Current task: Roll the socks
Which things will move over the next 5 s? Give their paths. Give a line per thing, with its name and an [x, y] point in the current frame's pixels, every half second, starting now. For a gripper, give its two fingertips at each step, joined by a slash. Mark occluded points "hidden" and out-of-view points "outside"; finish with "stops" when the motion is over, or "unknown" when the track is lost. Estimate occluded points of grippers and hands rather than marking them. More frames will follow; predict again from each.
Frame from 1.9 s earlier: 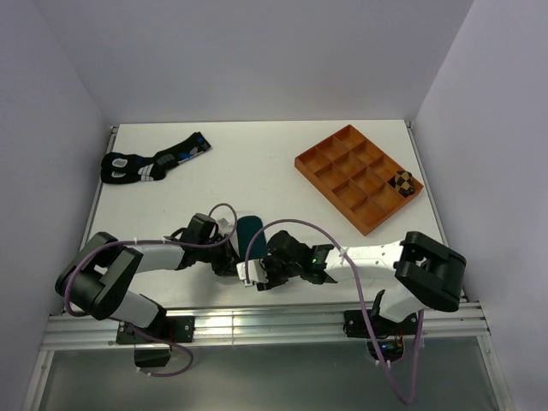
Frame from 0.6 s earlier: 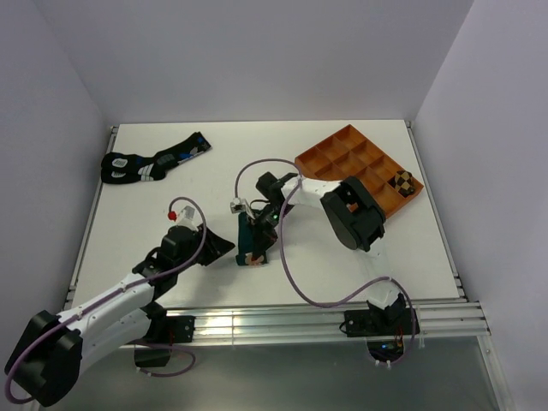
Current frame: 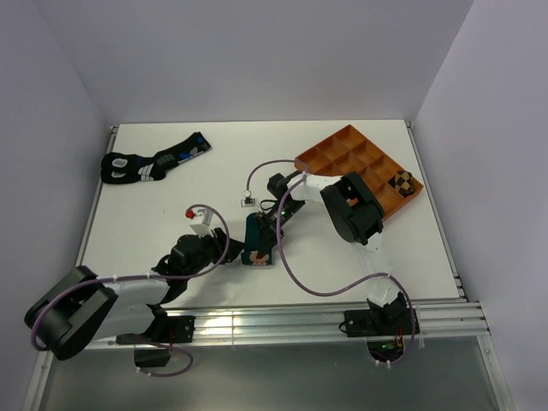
robot's left gripper: [237, 243]/[244, 243] [249, 243]/[255, 245] [252, 246]/[258, 248] [250, 245]/[256, 248] [249, 247]/[256, 249] [259, 247]/[259, 247] [257, 253]/[257, 253] [254, 258]/[254, 258] [256, 259]/[256, 259] [257, 260]/[257, 260] [265, 259]/[265, 259]
robot's right gripper: [259, 255]/[259, 255] [260, 255]/[260, 255] [260, 254]/[261, 254] [263, 252]/[263, 252] [264, 252]/[264, 252] [265, 251]/[266, 251] [263, 241]/[268, 238] [265, 224]/[274, 219] [262, 228]/[271, 222] [261, 224]/[261, 224] [255, 219]/[255, 219]

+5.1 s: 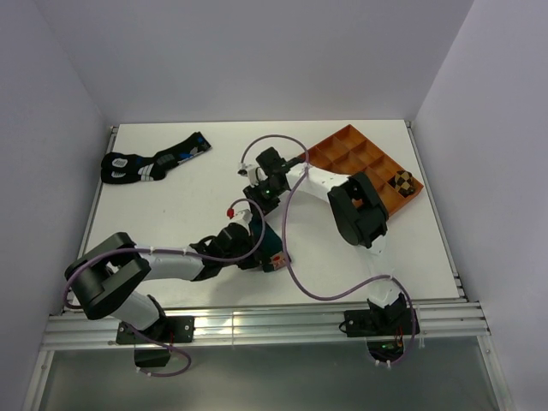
dark green socks: [268, 244] [273, 246] [277, 247] [277, 248] [277, 248] [278, 248] [279, 248] [284, 248] [286, 249] stops
robot's left gripper: [269, 260]/[269, 260] [268, 264]/[268, 264] [270, 264]/[270, 264] [271, 265]/[271, 265] [271, 265]/[271, 265] [271, 265]/[271, 265] [267, 259]/[269, 257] [263, 256]/[267, 254] [263, 254]/[271, 255] [274, 258]/[281, 261] [286, 258]/[286, 258]
robot's right gripper: [253, 221]/[258, 218] [269, 208]/[281, 203] [299, 217]/[305, 207] [291, 270]/[290, 253] [280, 278]/[277, 262] [279, 269]/[278, 265] [281, 260]/[281, 258] [289, 261]/[288, 260] stops

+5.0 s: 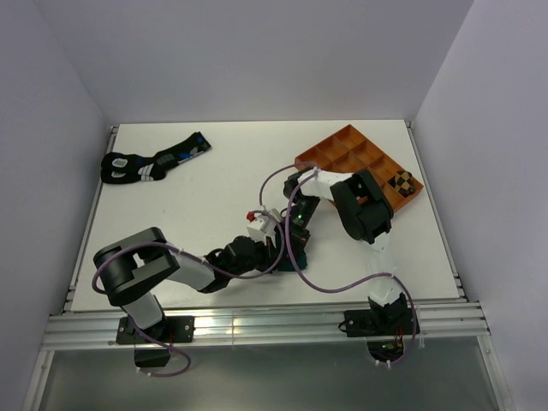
dark green socks: [290, 249] [294, 250] [285, 256] [274, 258] [276, 263] [277, 263] [277, 263] [268, 260] [269, 259] [267, 256] [266, 255]
robot's left gripper: [286, 258]/[286, 258] [291, 257]/[291, 257] [283, 264]/[283, 264] [268, 267]/[268, 267] [272, 272]/[272, 272] [271, 272]/[271, 272] [270, 272]/[270, 272] [264, 266]/[265, 265] [259, 266]/[265, 263] [253, 262]/[262, 262] [257, 255]/[268, 259]
robot's right gripper: [292, 264]/[292, 263] [292, 249]/[298, 240] [310, 228]/[320, 219] [310, 237]/[316, 224] [292, 268]/[291, 251] [287, 286]/[283, 272] [282, 280]/[282, 278] [280, 267]/[280, 266] [281, 267]/[280, 267] [279, 266]/[279, 266] [274, 264]/[274, 264]

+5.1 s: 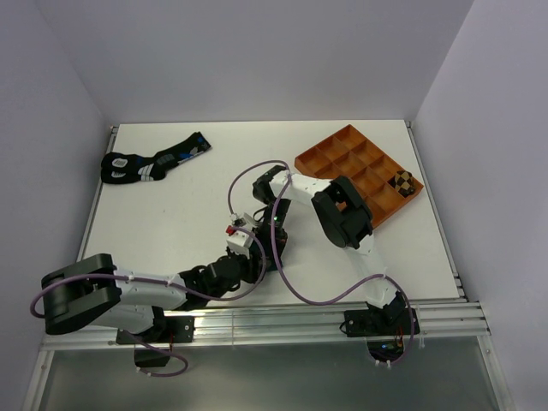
dark green socks: [266, 254] [266, 254] [269, 254] [277, 253] [283, 257] [287, 261] [283, 262] [283, 264] [283, 263] stops
robot's left gripper: [259, 255]/[270, 260] [262, 258]/[272, 263] [265, 259]/[275, 263] [278, 261]/[279, 261] [286, 268]/[286, 268] [287, 268]/[287, 268] [283, 267]/[283, 267] [286, 269]/[286, 269] [285, 268]/[285, 268] [278, 265]/[280, 264] [260, 259]/[264, 257]
robot's right gripper: [274, 264]/[274, 264] [274, 264]/[274, 264] [278, 264]/[278, 264] [282, 260]/[282, 259] [280, 252]/[282, 244] [304, 236]/[307, 227] [304, 262]/[304, 251] [295, 274]/[293, 261] [293, 278]/[291, 266] [290, 271]/[289, 266] [288, 265]/[288, 261]

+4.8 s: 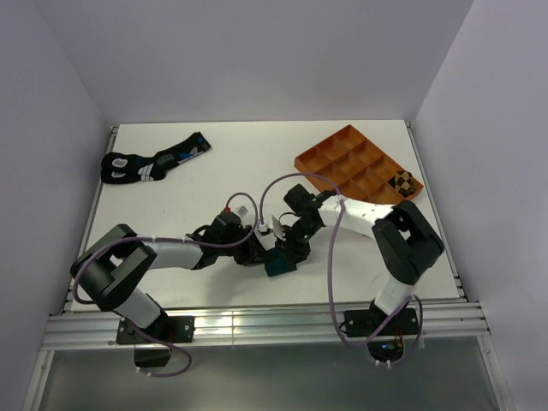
dark green socks: [279, 261] [280, 259] [281, 259] [281, 260] [281, 260] [283, 260] [287, 258] [292, 255] stops
robot's left gripper: [268, 259]/[271, 257] [259, 248]/[265, 247] [264, 249]/[273, 252] [269, 253]/[278, 257] [268, 255]/[277, 259] [273, 260]/[279, 263] [282, 258]/[282, 258] [285, 255]/[285, 255] stops
robot's right gripper: [288, 265]/[288, 261] [288, 264]/[288, 261] [288, 264]/[289, 262] [290, 266]/[290, 264] [290, 265]/[290, 263] [290, 265]/[291, 263] [294, 263]/[298, 256] [301, 252]/[306, 241] [310, 252]/[313, 237] [305, 273]/[304, 256] [299, 270]/[297, 254]

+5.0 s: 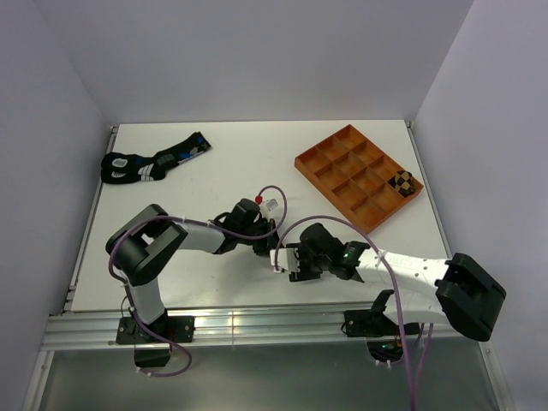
dark green socks: [293, 256] [289, 256] [284, 254] [281, 251] [286, 242] [307, 224] [352, 187] hidden hidden [388, 196] [387, 197]
robot's left gripper: [287, 256]/[287, 256] [286, 256]/[286, 256] [284, 257]/[285, 257] [273, 250]/[275, 249] [266, 231]/[268, 229] [254, 214]/[256, 212] [250, 219]/[253, 217] [249, 214]/[251, 212] [250, 212]/[252, 210] [250, 214]/[253, 213] [251, 218]/[253, 217]
robot's right gripper: [299, 270]/[297, 254] [295, 265]/[293, 251] [292, 259]/[291, 254] [283, 256]/[283, 251] [284, 243]/[285, 238] [302, 236]/[304, 231] [356, 182]/[361, 178] [388, 174]/[393, 172] [392, 190]/[397, 188] [385, 194]/[389, 192] [386, 200]/[390, 198]

